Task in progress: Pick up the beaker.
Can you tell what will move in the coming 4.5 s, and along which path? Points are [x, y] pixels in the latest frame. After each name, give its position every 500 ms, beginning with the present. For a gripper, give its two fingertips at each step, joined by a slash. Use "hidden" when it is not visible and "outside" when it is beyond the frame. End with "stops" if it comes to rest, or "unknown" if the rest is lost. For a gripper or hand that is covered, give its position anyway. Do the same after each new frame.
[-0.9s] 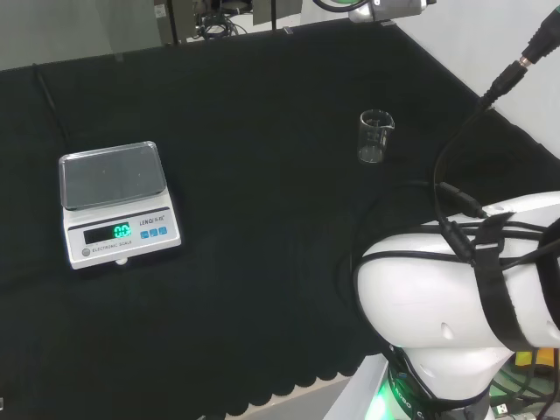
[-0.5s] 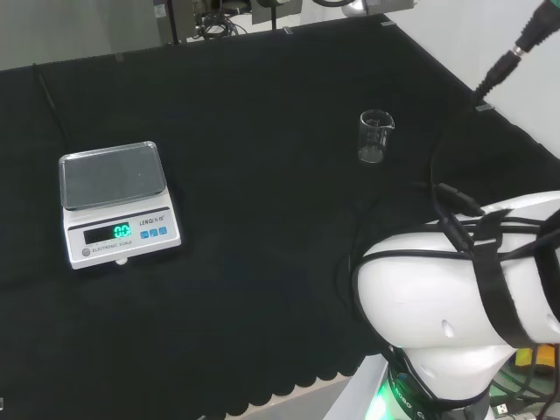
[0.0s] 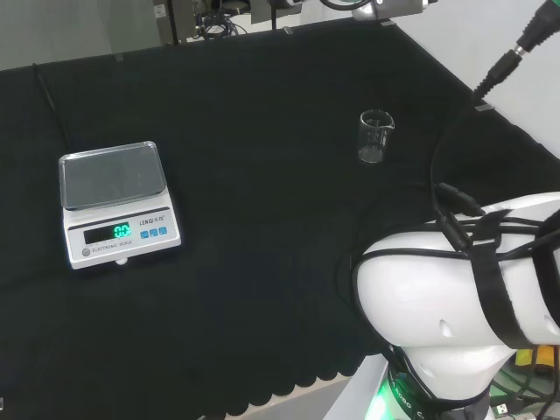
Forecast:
robot gripper: [265, 3]/[357, 16] [285, 9]/[362, 24] [307, 39]/[371, 52] [322, 68]/[378, 82] [331, 92]/[382, 106] [337, 109]/[385, 121] [347, 119]/[389, 128] [354, 119]/[394, 127] [353, 130]/[392, 136] [359, 147]/[391, 147]

